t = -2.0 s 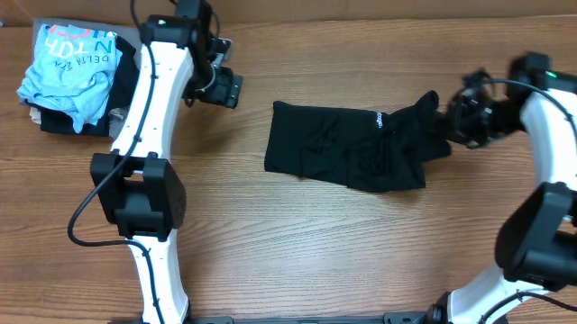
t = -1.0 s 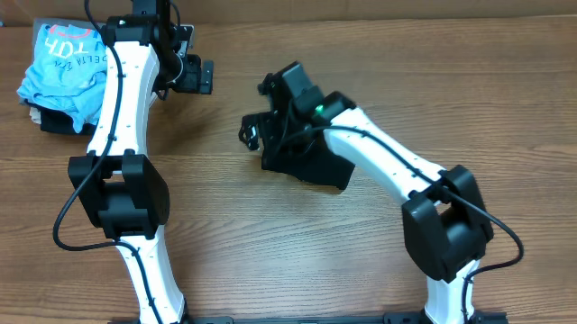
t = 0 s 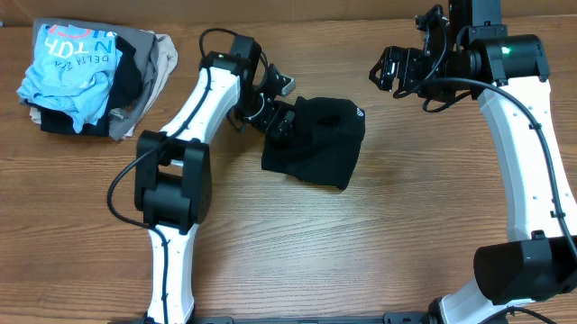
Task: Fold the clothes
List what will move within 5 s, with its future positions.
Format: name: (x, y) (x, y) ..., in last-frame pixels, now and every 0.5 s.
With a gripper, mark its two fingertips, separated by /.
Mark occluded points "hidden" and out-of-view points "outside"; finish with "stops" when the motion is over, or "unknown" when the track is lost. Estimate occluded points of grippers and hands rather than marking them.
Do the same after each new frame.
black garment: (315, 141) (319, 142) (231, 87) (144, 31) (95, 15) (81, 15) (72, 33) (53, 62) (61, 35) (75, 8) (88, 34)
robot's left gripper: (266, 122)/(294, 135) (294, 137)/(295, 137) (252, 68)/(253, 68) outside outside outside (54, 36)/(54, 34) (26, 93)/(27, 90) (32, 26)/(33, 24) outside (57, 39)/(64, 29)
robot's right gripper: (372, 76)/(413, 85) (373, 77)/(415, 85) (375, 78)/(418, 86) (376, 83)/(418, 91) (376, 90)/(419, 98) (376, 91)/(419, 100) (376, 91)/(419, 99) (374, 85)/(417, 94) (374, 88)/(416, 96) stops

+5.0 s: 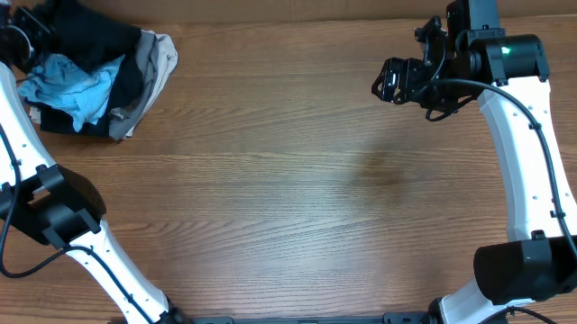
black garment: (88, 34) (86, 51) (85, 52) (86, 54) stops
robot's left gripper: (57, 39)/(64, 29) (30, 99)/(66, 72) outside/(32, 22) (63, 35)/(106, 38) (67, 57)/(109, 58) outside/(53, 8) outside/(44, 2) stops
robot's right gripper: (374, 90)/(416, 99) (374, 91)/(416, 100) (374, 90)/(416, 99) (374, 90)/(416, 99) (374, 90)/(417, 99) (425, 55)/(478, 62) (435, 74)/(492, 70) (429, 78)/(488, 64) (423, 108)/(485, 82) (411, 161)/(463, 147) (409, 178)/(457, 170)

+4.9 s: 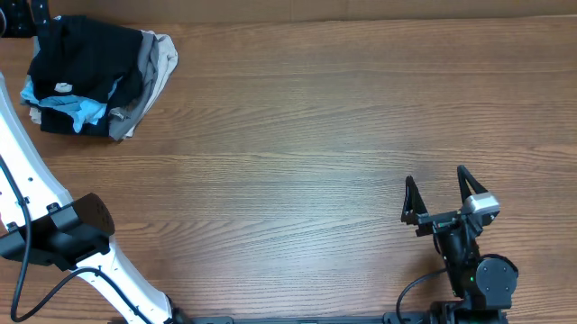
robot's left gripper: outside/(44, 3) outside/(44, 3) outside/(44, 3) outside/(44, 3) outside/(44, 3) (13, 11)/(74, 15) (153, 68)/(210, 96) (143, 110)/(203, 133) (157, 169)/(211, 181) (164, 186)/(214, 196) (164, 187)/(213, 196)
robot's right gripper: (410, 177)/(458, 168) (410, 183)/(456, 177) stops

